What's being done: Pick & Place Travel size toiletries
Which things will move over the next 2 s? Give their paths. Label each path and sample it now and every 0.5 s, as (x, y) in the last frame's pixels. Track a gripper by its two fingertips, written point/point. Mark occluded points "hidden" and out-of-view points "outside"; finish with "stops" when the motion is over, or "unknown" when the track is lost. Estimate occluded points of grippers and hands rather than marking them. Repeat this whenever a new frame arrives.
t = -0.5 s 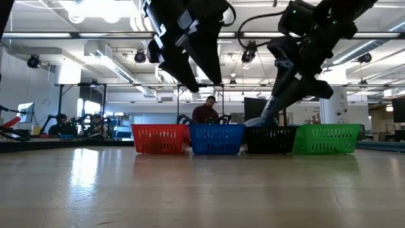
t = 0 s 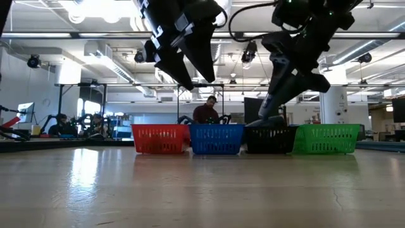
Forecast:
robot's left gripper: (191, 86)/(212, 78) (187, 90)/(205, 84) (187, 91)/(203, 86) (193, 62)/(206, 45) (162, 13)/outside
robot's right gripper: (270, 93)/(280, 101) (260, 112)/(268, 113) (259, 126)/(271, 122) (264, 57)/(272, 68) outside

